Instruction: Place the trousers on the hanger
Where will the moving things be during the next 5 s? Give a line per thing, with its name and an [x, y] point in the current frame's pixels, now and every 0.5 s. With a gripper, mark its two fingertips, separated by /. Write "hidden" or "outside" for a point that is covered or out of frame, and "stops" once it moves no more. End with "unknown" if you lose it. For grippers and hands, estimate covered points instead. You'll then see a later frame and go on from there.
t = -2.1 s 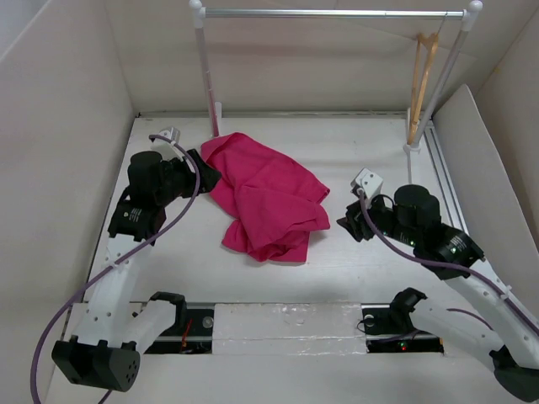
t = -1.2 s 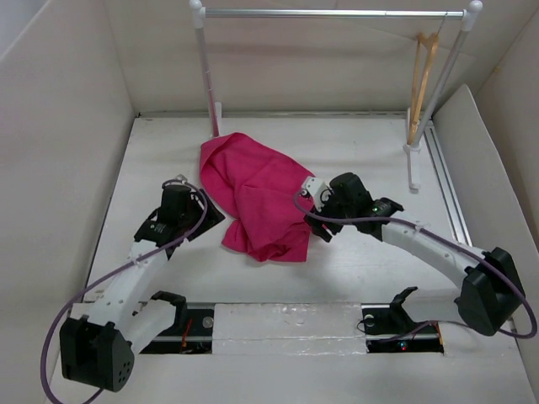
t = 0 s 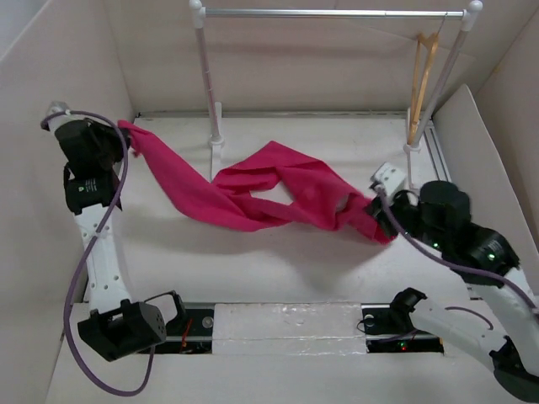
pink trousers: [263, 189] [273, 216] [275, 221] [275, 221] [275, 221] [281, 219] [303, 212] [304, 215] [303, 214] [303, 214] [302, 210]
robot's left gripper: [128, 132]/[129, 130] [131, 160]/[146, 142] [221, 195]/[240, 185] [221, 195]/[238, 183] [212, 199]/[230, 187] [221, 195]/[222, 194] [175, 149]/[177, 147] [164, 159]/[166, 157] [173, 157]/[176, 156] [174, 155]/[176, 154] [151, 157]/[153, 155]
robot's right gripper: [362, 207]/[362, 207] [350, 276]/[356, 262] [382, 223]/[399, 223] [392, 233]/[408, 238] [385, 232]/[403, 235] [392, 236]/[392, 236] [444, 190]/[445, 190] [451, 170]/[451, 170] [421, 189]/[439, 194] [416, 183]/[422, 185] [436, 174]/[436, 174]

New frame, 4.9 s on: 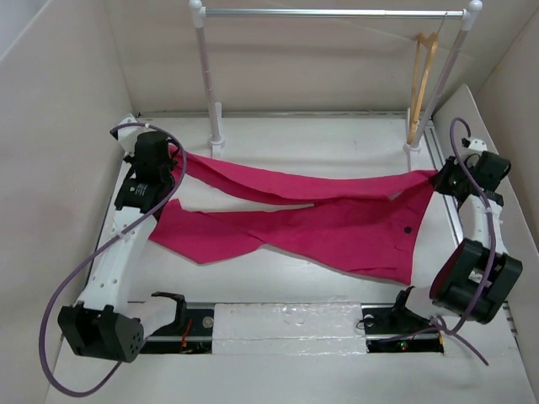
pink trousers: [303, 213] [295, 198] [293, 197] [292, 196] [292, 196] [292, 196] [292, 196] [292, 196] [291, 196] [285, 194] [280, 192]
wooden hanger: [421, 82] [420, 82] [413, 75] [422, 69] [412, 79] [421, 82] [418, 82] [421, 82] [420, 82] [418, 82] [415, 79]
robot's left gripper: [155, 158]/[157, 156] [150, 149]/[168, 137] [134, 166]/[151, 150] [169, 173]/[182, 158] [174, 157]/[176, 154] [154, 174]/[156, 173] [152, 154]/[164, 144] [156, 157]/[164, 151] [156, 158]/[157, 157] [134, 186]/[136, 184] [136, 181]/[148, 170]
robot's right gripper: [433, 179]/[433, 179] [423, 155]/[438, 159] [359, 189]/[362, 188] [337, 229]/[350, 221] [336, 238]/[349, 229] [340, 233]/[353, 224] [328, 225]/[335, 218] [311, 218]/[318, 210] [310, 208]/[321, 196] [329, 231]/[342, 221] [339, 230]/[353, 221]

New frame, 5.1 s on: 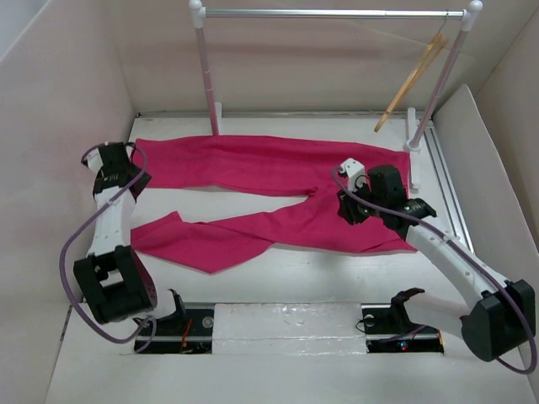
robot's left gripper: [133, 194]/[143, 182] [122, 254]/[127, 235] [136, 234]/[136, 232] [127, 170]/[128, 168] [127, 248]/[128, 244] [105, 226]/[108, 217] [157, 210]/[167, 202] [154, 221]/[156, 219] [151, 208]/[152, 206] [144, 197]/[146, 196] [130, 171]/[132, 169]
robot's right gripper: [338, 213]/[343, 209] [320, 238]/[326, 228] [324, 241]/[331, 230] [331, 236]/[338, 226] [342, 233]/[342, 233] [313, 233]/[318, 224] [311, 242]/[315, 234] [314, 244]/[319, 233] [318, 250]/[326, 238] [330, 247]/[330, 247] [334, 271]/[340, 264]

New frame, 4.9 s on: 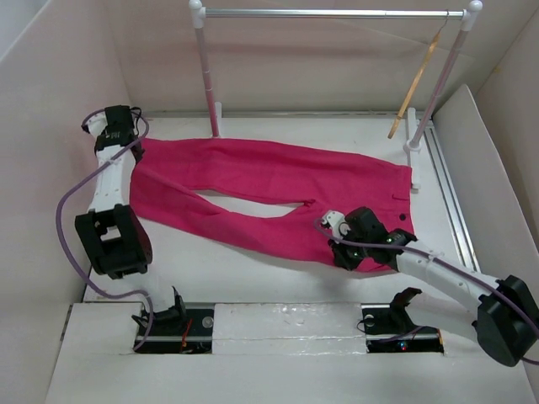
pink trousers: [276, 199] [275, 202] [275, 202] [275, 202] [277, 203] [282, 204] [284, 205] [283, 205] [282, 205] [271, 182] [269, 177]
robot's left gripper: [128, 166]/[129, 165] [122, 194]/[136, 182] [124, 240]/[134, 225] [130, 221]/[131, 219] [110, 243]/[111, 241] [105, 214]/[106, 212] [129, 197]/[130, 195] [142, 202]/[143, 200] [136, 205]/[136, 203] [119, 189]/[120, 187] [121, 153]/[122, 152]
robot's right gripper: [335, 264]/[335, 263] [333, 255]/[335, 254] [338, 246]/[345, 237] [340, 245]/[348, 236] [350, 234]/[362, 224] [357, 240]/[357, 240] [406, 251]/[416, 255] [404, 255]/[419, 264] [410, 250]/[410, 250] [418, 189]/[418, 189] [408, 165]/[408, 165]

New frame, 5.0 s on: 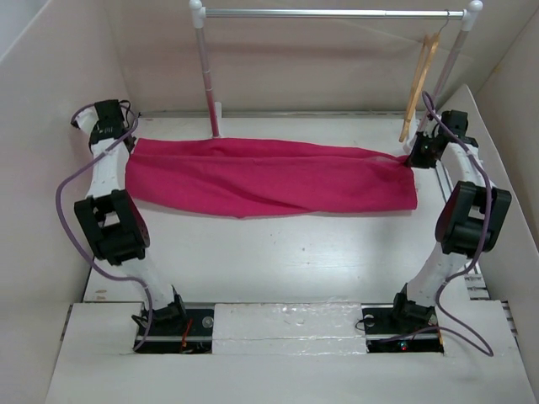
pink trousers: [269, 177] [269, 168] [269, 168] [269, 168] [268, 170] [262, 200] [261, 205] [261, 205] [261, 203] [287, 199] [299, 203]
robot's left gripper: [121, 153]/[122, 152] [130, 145]/[142, 132] [130, 194]/[141, 178] [141, 192]/[149, 178] [139, 183]/[140, 182] [125, 221]/[134, 212] [184, 162]/[196, 153] [243, 207]/[244, 206] [238, 217]/[240, 216] [277, 228]/[279, 228] [297, 233]/[299, 233]
robot's right gripper: [408, 165]/[408, 165] [396, 151]/[411, 158] [389, 175]/[406, 180] [386, 195]/[401, 202] [398, 195]/[398, 195] [408, 218]/[423, 223] [418, 221]/[438, 231] [402, 217]/[418, 226] [401, 192]/[401, 192] [425, 173]/[425, 173] [380, 144]/[380, 144]

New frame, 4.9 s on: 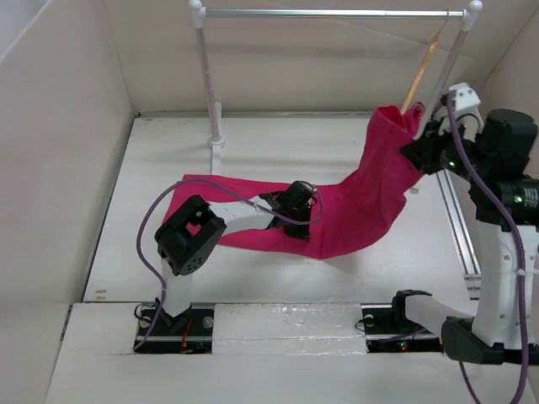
pink trousers: [308, 202] [270, 208] [242, 217] [242, 217] [242, 217] [242, 217] [243, 219] stops
robot's left gripper: [307, 238]/[309, 238] [210, 148]/[211, 147] [156, 115]/[159, 113] [217, 195]/[220, 193] [217, 200]/[220, 199] [215, 201]/[217, 200] [209, 196]/[211, 194] [205, 188]/[207, 187] [222, 209]/[224, 209] [240, 175]/[242, 174] [284, 171]/[290, 171]
robot's right gripper: [403, 145]/[404, 145] [288, 140]/[289, 140] [192, 198]/[206, 189] [276, 218]/[279, 215] [282, 241]/[286, 236] [282, 238]/[282, 238] [286, 260]/[286, 260] [285, 266]/[290, 254] [310, 256]/[310, 256] [331, 146]/[349, 135] [417, 82]/[445, 79]

